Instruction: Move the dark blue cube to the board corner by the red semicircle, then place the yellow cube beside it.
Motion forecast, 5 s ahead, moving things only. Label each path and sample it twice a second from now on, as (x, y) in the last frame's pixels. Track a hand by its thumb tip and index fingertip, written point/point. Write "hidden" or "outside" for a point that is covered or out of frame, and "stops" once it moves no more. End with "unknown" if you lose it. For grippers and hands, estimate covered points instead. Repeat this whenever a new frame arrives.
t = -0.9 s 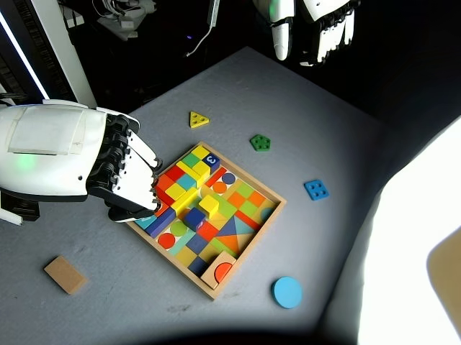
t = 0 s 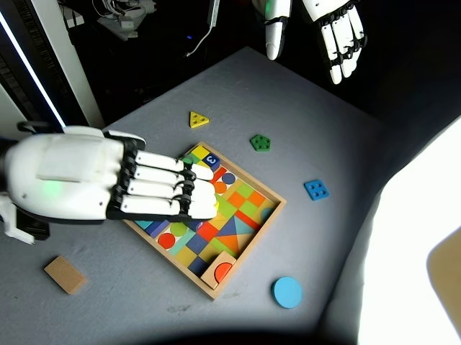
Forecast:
dark blue cube: (194, 219) hidden hidden hidden hidden hidden hidden hidden hidden (199, 265) (199, 265)
left robot hand: (143, 144)/(212, 175) (163, 175)/(210, 200) (175, 187)/(214, 211) (178, 190)/(211, 213) (180, 194)/(208, 217) (177, 203)/(206, 236) (174, 219)/(201, 254) (174, 218)/(203, 256) (174, 218)/(205, 257) (184, 194)/(226, 230) (190, 172)/(230, 200)

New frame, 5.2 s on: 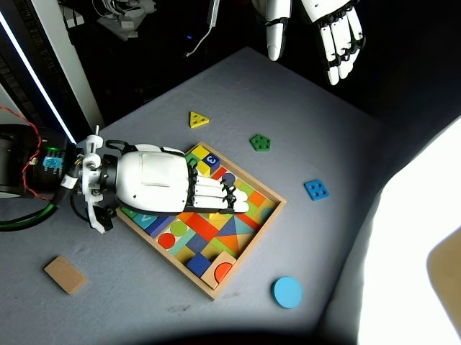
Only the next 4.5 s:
yellow cube: (208, 206) hidden hidden hidden hidden hidden hidden hidden (211, 252) (211, 252)
left robot hand: (192, 165)/(228, 190) (194, 175)/(225, 200) (193, 185)/(222, 212) (186, 197)/(219, 236) (185, 204)/(219, 244) (186, 204)/(220, 245) (194, 204)/(228, 248) (172, 189)/(205, 246) (137, 169)/(158, 231) (141, 166)/(148, 218)
right robot hand: (274, 58)/(334, 83) (274, 58)/(334, 83) (274, 58)/(333, 83) (274, 58)/(333, 83) (274, 58)/(333, 83) (274, 58)/(333, 83) (274, 58)/(333, 83) (275, 58)/(327, 82) (276, 58)/(310, 72) (277, 58)/(299, 58)

